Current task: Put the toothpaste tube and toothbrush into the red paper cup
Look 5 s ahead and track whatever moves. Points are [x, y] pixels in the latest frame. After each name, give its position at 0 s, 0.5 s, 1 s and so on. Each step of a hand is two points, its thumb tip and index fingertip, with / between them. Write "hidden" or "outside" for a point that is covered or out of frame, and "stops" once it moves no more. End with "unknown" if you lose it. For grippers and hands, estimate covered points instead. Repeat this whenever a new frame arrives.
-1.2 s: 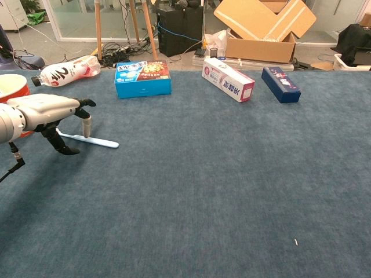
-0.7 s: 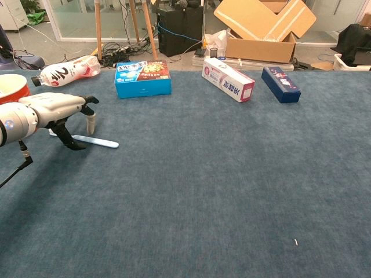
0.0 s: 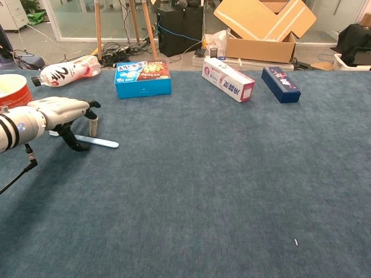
light blue toothbrush: [84, 139] [84, 140] [81, 141] [79, 140] [81, 124] [80, 82] [62, 44] [30, 27] [22, 38] [21, 52] [19, 59]
five-fingered robot hand: [88, 148]/[93, 136] [87, 147]/[91, 138] [89, 147]/[89, 138] [89, 145]/[88, 137] [91, 128]/[89, 121] [91, 85]/[88, 77] [72, 44]/[67, 37] [39, 27]/[32, 20] [30, 38]/[24, 31] [29, 50]/[23, 45] [26, 57]/[20, 52]

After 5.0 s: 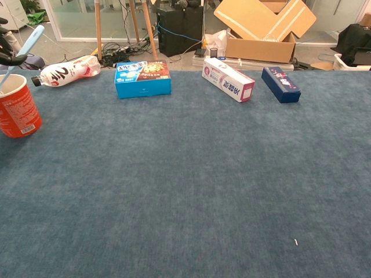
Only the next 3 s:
light blue toothbrush: [19, 59] [16, 67] [16, 75] [18, 83] stops
five-fingered robot hand: [26, 57]/[20, 52] [25, 65]/[18, 59] [21, 67]/[19, 62] [18, 66]/[21, 61] [15, 65]/[19, 58] [2, 66]/[11, 53] outside

